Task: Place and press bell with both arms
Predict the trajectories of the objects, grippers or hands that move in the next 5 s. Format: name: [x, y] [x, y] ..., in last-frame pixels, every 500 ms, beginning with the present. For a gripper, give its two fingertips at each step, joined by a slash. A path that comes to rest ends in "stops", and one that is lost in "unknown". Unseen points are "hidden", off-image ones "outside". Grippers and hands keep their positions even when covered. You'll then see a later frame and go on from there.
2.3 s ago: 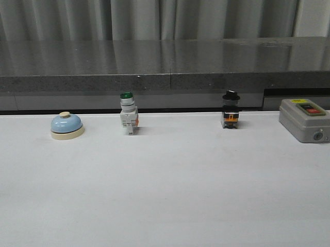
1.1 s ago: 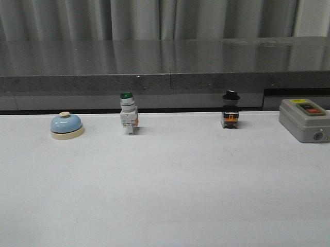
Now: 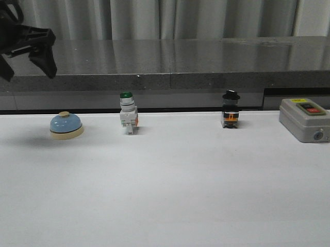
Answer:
blue bell with cream base: [67, 127] [67, 127] [67, 127] [67, 127] [70, 120] [83, 86] [110, 64] [168, 100] [186, 148] [186, 160] [186, 160]
robot's left gripper: [19, 82]/[50, 78] [47, 106]/[75, 102] [54, 115]/[82, 112] [54, 131]/[81, 130] [58, 131]/[77, 130] [56, 73]/[76, 71] [97, 66]/[117, 65] [168, 97]/[192, 101] [175, 152]/[198, 160] [175, 158]/[202, 168] [185, 122]/[202, 125]

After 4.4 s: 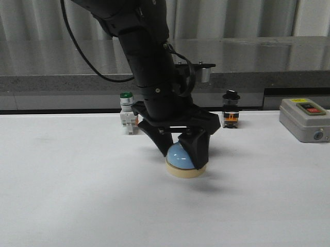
robot's left gripper: [175, 159]/[201, 168] [180, 136]/[204, 143] [176, 66]/[176, 66] [99, 14]/[99, 14] outside outside outside outside outside stops

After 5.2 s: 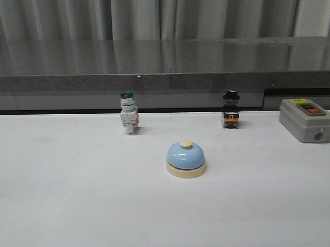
robot's right gripper: outside outside outside [249, 81]/[249, 81] [196, 118]/[196, 118] [190, 145]/[190, 145] [201, 113]/[201, 113] [313, 84]/[313, 84] outside outside outside

